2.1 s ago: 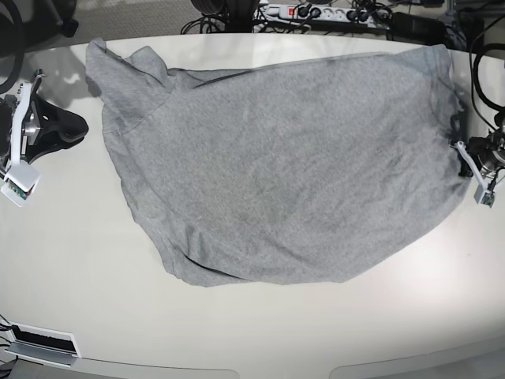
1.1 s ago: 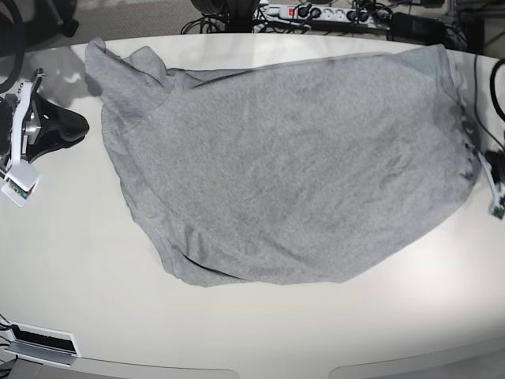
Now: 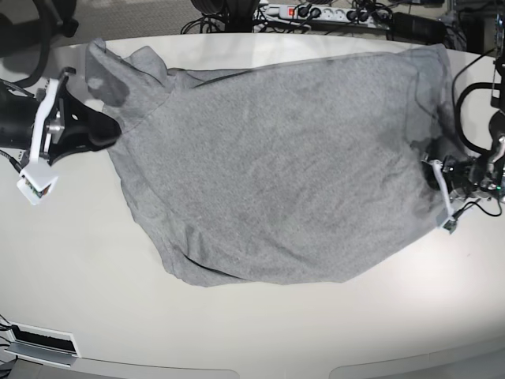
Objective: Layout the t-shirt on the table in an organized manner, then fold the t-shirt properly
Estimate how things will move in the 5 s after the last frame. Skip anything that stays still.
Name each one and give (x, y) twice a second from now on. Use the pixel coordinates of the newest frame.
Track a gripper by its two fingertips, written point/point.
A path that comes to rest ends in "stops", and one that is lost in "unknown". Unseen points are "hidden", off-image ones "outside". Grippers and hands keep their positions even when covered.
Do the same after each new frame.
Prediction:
grey t-shirt: (280, 161) (280, 163) (280, 163) (279, 163) (275, 162) (263, 159) (241, 156) (240, 156) (240, 156) (244, 161) (247, 172)
robot's left gripper: (437, 176)/(436, 176) (423, 189)/(423, 189) (418, 191)/(418, 191) (414, 195)/(414, 195) (399, 206)/(399, 206) (367, 233)/(367, 233) (376, 252)/(376, 252) (394, 244)/(394, 244) (354, 180)/(354, 179) (353, 133)/(353, 133) (353, 155)/(353, 155)
robot's right gripper: (120, 129)/(116, 136) (158, 198)/(157, 199) (161, 213)/(161, 214) (152, 179)/(151, 180) (141, 166)/(140, 166) (108, 160)/(107, 160) (85, 148)/(84, 148) (123, 195)/(122, 195) (165, 177)/(164, 178) (176, 150)/(175, 150) (169, 170)/(168, 171)

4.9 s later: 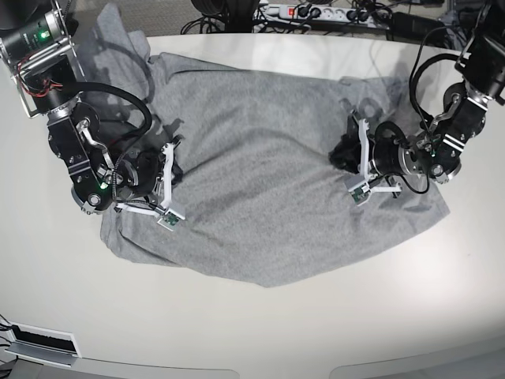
grey t-shirt: (248, 167) (246, 186) (259, 205) (259, 205) (259, 205) (259, 205) (259, 204) (260, 204) (260, 203) (262, 200) (283, 202)
robot's left gripper: (349, 148)/(349, 147) (356, 171)/(355, 171) (383, 212)/(382, 212) (378, 202)/(377, 202) (418, 238)/(418, 238) (437, 234)/(437, 234) (448, 177)/(447, 177) (488, 137)/(474, 146) (458, 146)/(442, 154) (446, 160)/(446, 160) (503, 199)/(502, 199)
robot's right gripper: (173, 165)/(172, 166) (149, 186)/(148, 186) (144, 235)/(143, 235) (159, 196)/(158, 197) (124, 158)/(124, 158) (103, 142)/(85, 137) (142, 133)/(131, 132) (144, 129)/(132, 129) (144, 130)/(132, 129) (143, 120)/(141, 120) (114, 163)/(112, 163)

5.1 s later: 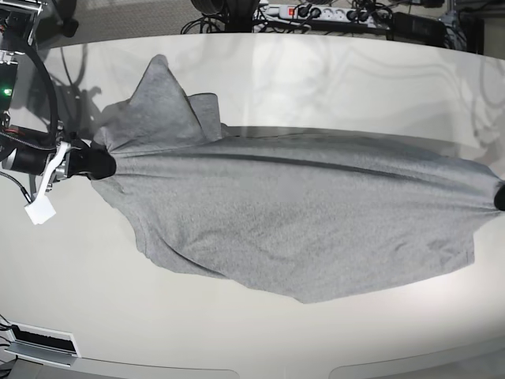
grey t-shirt: (288, 203) (288, 197) (284, 193) (284, 192) (284, 192) (284, 192) (283, 194) stops
robot's left gripper: (501, 196)/(500, 197) (490, 171)/(490, 171) (488, 227)/(475, 236) (496, 209)/(495, 209) (479, 128)/(479, 128) (450, 109)/(449, 109) (453, 180)/(453, 180) (478, 206)/(478, 207) (485, 144)/(485, 144) (466, 145)/(450, 151) (441, 155)/(439, 156)

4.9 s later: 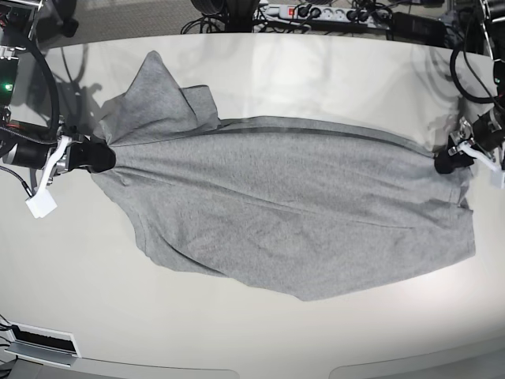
grey t-shirt: (282, 196) (283, 199) (284, 205) (284, 205) (282, 203) (269, 210) (262, 265) (262, 309) (256, 272) (247, 195) (253, 177)
robot's left gripper: (450, 156)/(438, 160) (460, 180)/(460, 180) (489, 192)/(489, 192) (487, 184)/(487, 184) (465, 152)/(465, 152) (481, 182)/(480, 181) outside outside (498, 314)/(497, 314) (459, 190)/(458, 189) (449, 141)/(448, 141)
robot's right gripper: (114, 161)/(112, 162) (114, 161)/(112, 162) (114, 162)/(113, 163) (111, 189)/(110, 190) (110, 199)/(108, 200) (72, 190)/(70, 191) (58, 257)/(56, 258) outside (26, 293)/(25, 294) (63, 178)/(62, 179) (76, 109)/(75, 110)

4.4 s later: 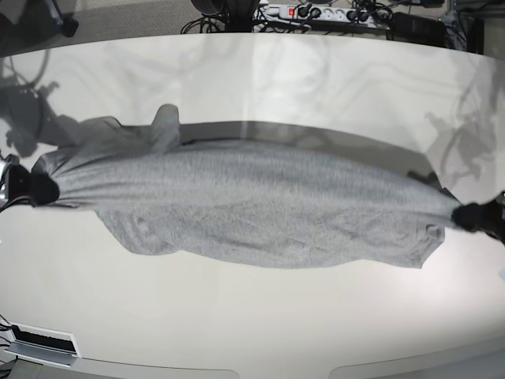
grey t-shirt: (245, 199) (251, 181) (258, 163) (261, 148) (241, 209) (261, 295) (266, 243) (268, 205) (266, 202) (264, 200) (263, 199)
robot's left gripper: (463, 211)/(463, 211) (449, 143)/(448, 142) (457, 142)/(456, 141) (459, 97)/(459, 96) (490, 258)/(489, 257) outside (449, 194)/(448, 193) (479, 186)/(465, 171) (476, 171)/(476, 170) (461, 160)/(461, 160) (458, 152)/(458, 152)
robot's right gripper: (58, 194)/(57, 196) (72, 123)/(71, 124) (78, 84)/(77, 85) (76, 79)/(75, 81) (57, 241)/(56, 243) (22, 301)/(21, 303) (98, 191)/(97, 192) (94, 174)/(78, 193) (126, 131)/(121, 138) (126, 117)/(106, 132) (114, 120)/(113, 121)

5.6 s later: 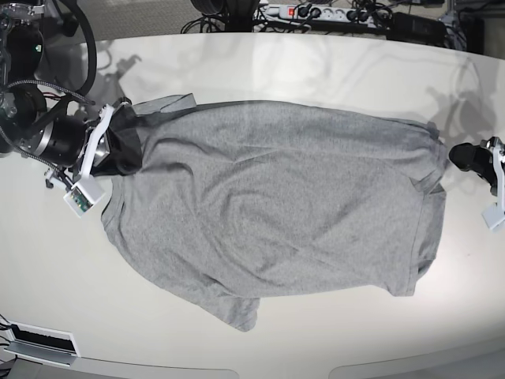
grey t-shirt: (266, 201) (267, 202) (267, 202) (267, 202) (267, 202) (267, 202) (265, 200) (263, 198) (262, 196) (259, 189) (258, 185)
robot's right gripper: (142, 165)/(141, 167) (156, 206)/(138, 218) (158, 172)/(136, 189) (130, 127)/(109, 140) (136, 126)/(110, 134) (141, 138)/(118, 139) (151, 117)/(134, 118) (137, 119)/(135, 119) (120, 113)/(118, 114) (123, 71)/(121, 73) (113, 65)/(108, 69)

